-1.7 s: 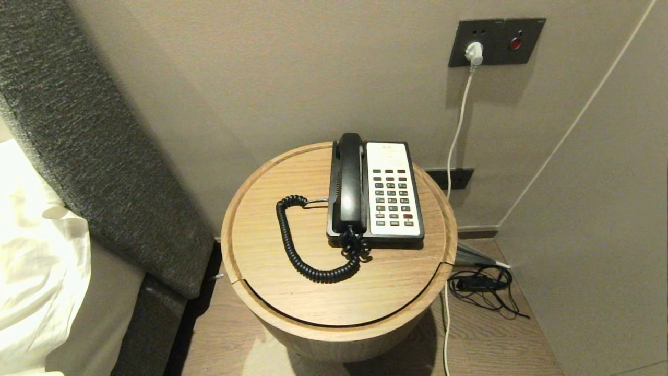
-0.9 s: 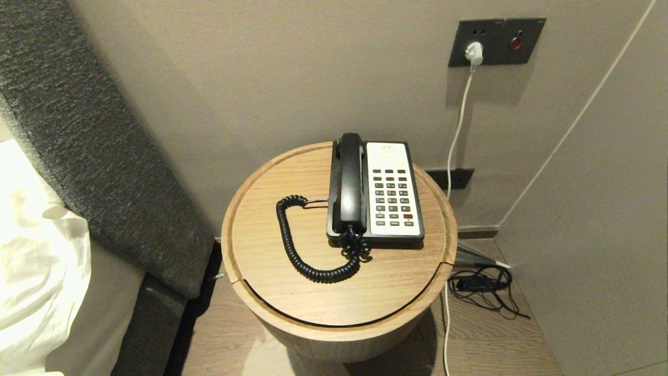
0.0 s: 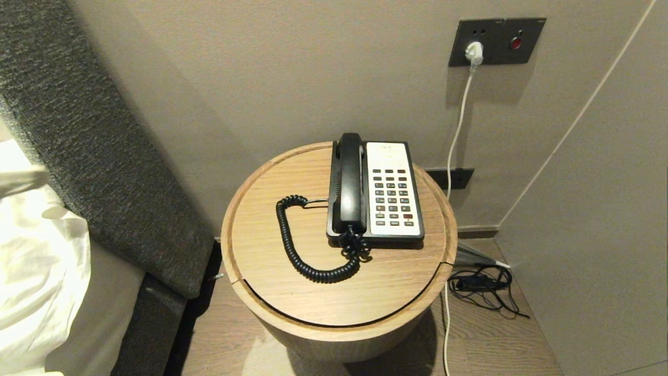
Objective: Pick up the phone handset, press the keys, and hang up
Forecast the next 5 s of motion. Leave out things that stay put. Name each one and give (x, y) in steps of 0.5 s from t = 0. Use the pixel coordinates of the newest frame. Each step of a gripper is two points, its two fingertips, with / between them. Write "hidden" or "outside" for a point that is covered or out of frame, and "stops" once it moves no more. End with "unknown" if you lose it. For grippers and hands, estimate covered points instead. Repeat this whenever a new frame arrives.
black phone handset: (350, 184) (350, 184) (350, 184) (350, 184) (350, 184) (350, 184) (350, 184) (348, 182) (351, 179) (346, 179) (330, 156)
robot's left gripper: (52, 177)/(54, 178) (273, 172)/(275, 171) (306, 198)/(320, 202) (301, 172)/(339, 189) (319, 173)/(366, 197) (320, 172)/(368, 196) (321, 175)/(370, 200) (334, 182)/(357, 194) (339, 181)/(361, 191) (332, 176)/(354, 184) (318, 150)/(342, 152)

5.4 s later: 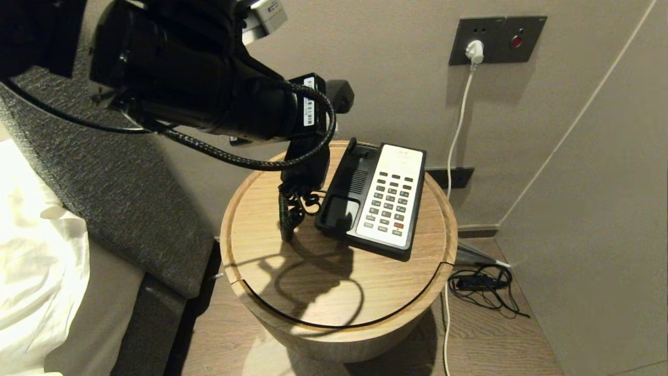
black phone handset: (316, 137) (311, 139) (307, 142) (303, 134) (294, 130) (286, 131) (282, 131) (282, 131) (280, 130) (278, 132) (277, 135)
robot's left gripper: (303, 136)/(330, 133) (299, 137)/(326, 135) (292, 143)/(319, 141) (293, 134)/(320, 131) (276, 127)/(302, 123) (271, 128)/(297, 124) (269, 128)/(294, 124) (268, 129)/(294, 125) (267, 127)/(292, 123) (264, 130)/(289, 126) (262, 132)/(287, 128)
robot's right gripper: outside outside outside (527, 157)/(528, 158) (418, 187)/(418, 187) (401, 199)/(402, 200) (395, 204)/(396, 205) (394, 209)/(395, 209) (399, 197)/(400, 198) (400, 225)/(401, 226) (390, 235)/(391, 235)

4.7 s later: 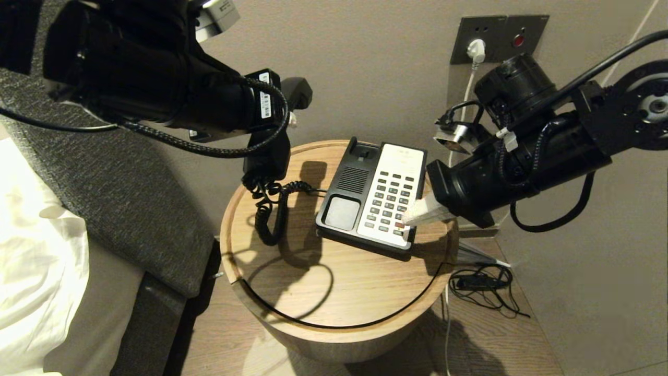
black phone handset: (278, 133) (277, 136) (278, 136) (278, 136) (278, 135) (280, 133) (307, 154) (340, 172) (351, 177) (351, 182) (350, 182)
robot's left gripper: (263, 131)/(288, 126) (263, 133)/(288, 128) (264, 132)/(289, 128) (265, 133)/(289, 129) (265, 133)/(290, 129) (265, 128)/(290, 123) (297, 149)/(322, 146) (323, 175)/(348, 177) (342, 170)/(366, 171) (341, 177)/(364, 179) (343, 180)/(365, 182)
robot's right gripper: (396, 228)/(397, 228) (389, 237)/(390, 237) (387, 237)/(388, 238) (387, 240)/(388, 240) (389, 240)/(390, 240) (408, 229)/(409, 229) (473, 211)/(474, 212) (532, 189)/(533, 190) (554, 191)/(555, 192) (561, 186)/(561, 187) (564, 184)/(565, 185)

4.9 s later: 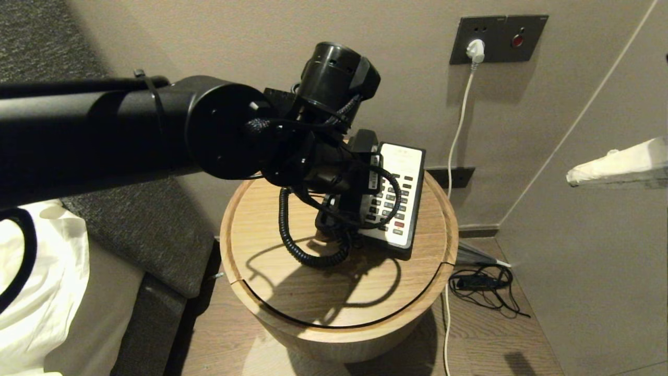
robot's left gripper: (342, 180)/(365, 182) (340, 182)/(362, 185) (337, 186)/(359, 190) (333, 171)/(374, 177) (320, 162)/(348, 165) (273, 153)/(275, 153) (218, 158)/(221, 158) (200, 169)/(203, 169) (207, 176)/(209, 176) stops
robot's right gripper: (563, 184)/(564, 185) (564, 186)/(564, 187) (565, 188)/(566, 189) (566, 195)/(567, 196) (527, 200)/(527, 201) (448, 202)/(450, 203) (414, 223)/(416, 224) (393, 231)/(394, 232) (387, 237)/(388, 238) (387, 241)/(388, 241) (390, 243)/(391, 243)

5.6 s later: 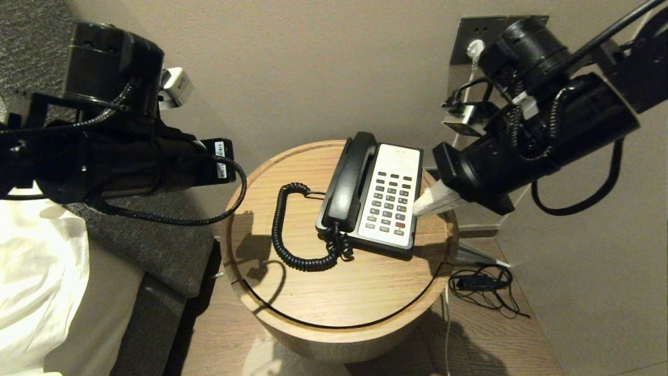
robot's left gripper: (220, 168)/(222, 168) (186, 193)/(189, 192) (60, 288)/(64, 287) outside outside outside stops
robot's right gripper: (407, 218)/(408, 219) (502, 215)/(503, 216) (607, 230)/(608, 231) (665, 253)/(666, 254) outside outside outside outside outside outside outside

